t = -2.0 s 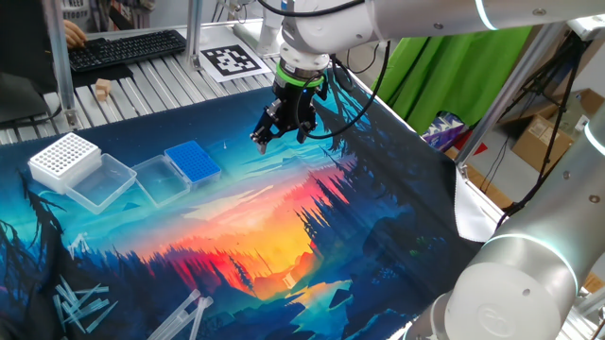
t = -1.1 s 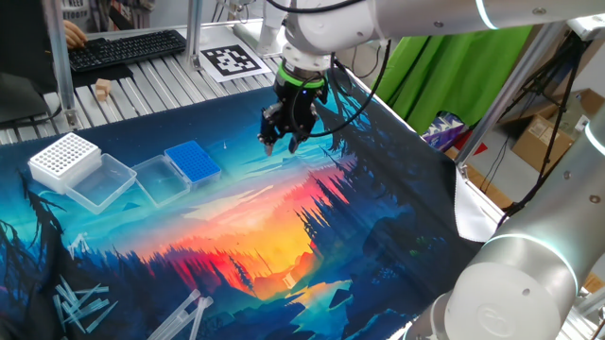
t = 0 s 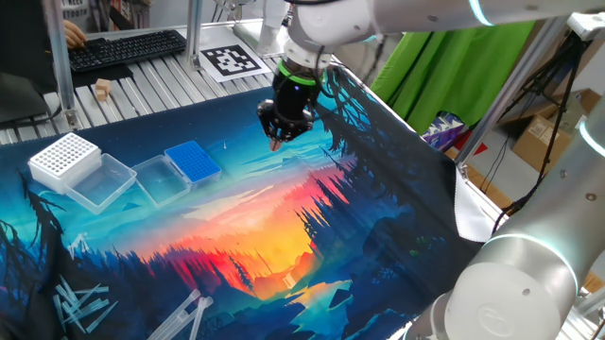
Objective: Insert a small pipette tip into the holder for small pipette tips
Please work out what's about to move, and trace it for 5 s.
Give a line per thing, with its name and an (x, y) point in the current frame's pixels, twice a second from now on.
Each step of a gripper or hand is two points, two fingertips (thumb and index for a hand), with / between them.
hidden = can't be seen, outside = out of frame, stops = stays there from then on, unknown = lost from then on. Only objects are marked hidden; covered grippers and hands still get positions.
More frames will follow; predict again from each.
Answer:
human hand: (85, 40)/(84, 47) (85, 40)/(83, 46) (82, 38)/(80, 45) (79, 36)/(76, 42) (76, 34)/(73, 41) stops
gripper: (271, 150)/(271, 150) (262, 140)/(262, 140) (255, 135)/(255, 135) (249, 129)/(249, 129) (247, 122)/(247, 122) (246, 121)/(246, 121) (238, 108)/(238, 108) (235, 104)/(235, 104) stops

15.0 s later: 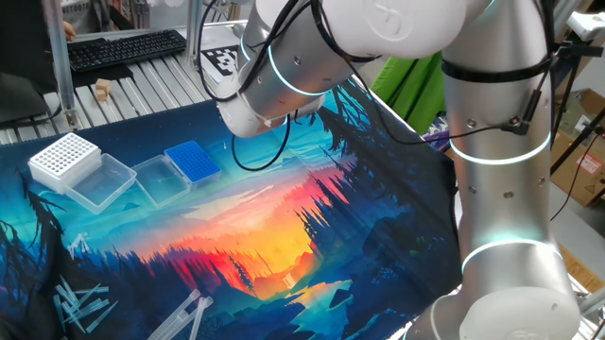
gripper: (229, 122)/(236, 123) (228, 122)/(236, 122) (228, 122)/(237, 122) (225, 122)/(240, 123) (225, 122)/(240, 123) (224, 123)/(239, 124) (223, 126)/(238, 127) (221, 129)/(236, 129) (221, 132)/(236, 132) (220, 135)/(235, 135) (219, 137)/(234, 137)

